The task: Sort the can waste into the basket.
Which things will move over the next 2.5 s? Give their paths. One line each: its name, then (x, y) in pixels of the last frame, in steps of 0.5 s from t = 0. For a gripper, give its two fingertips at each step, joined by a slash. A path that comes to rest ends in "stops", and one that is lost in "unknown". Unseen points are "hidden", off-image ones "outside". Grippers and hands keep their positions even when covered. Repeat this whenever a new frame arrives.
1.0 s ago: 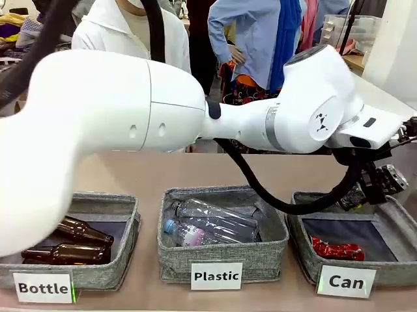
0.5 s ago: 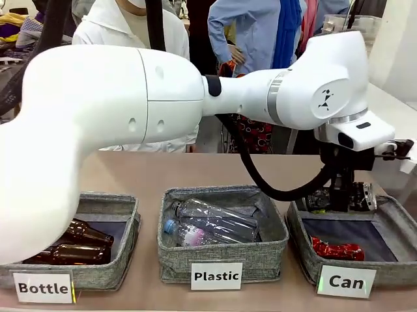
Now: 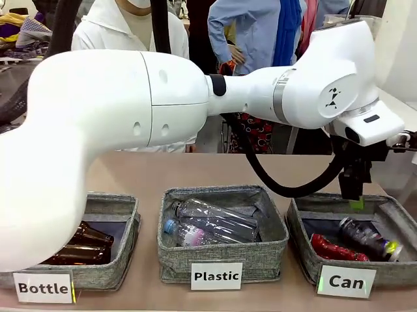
black and yellow can: (369, 239) (375, 234) (379, 231) stops
robot's left gripper: (359, 207)/(369, 184) (355, 201)/(365, 175) (352, 162)/(348, 140) (243, 135)/(232, 120) (76, 147)/(80, 147) (60, 154)/(68, 155)
robot's right gripper: outside outside outside (376, 157)/(393, 145) (306, 182)/(318, 165) (300, 177)/(309, 157)

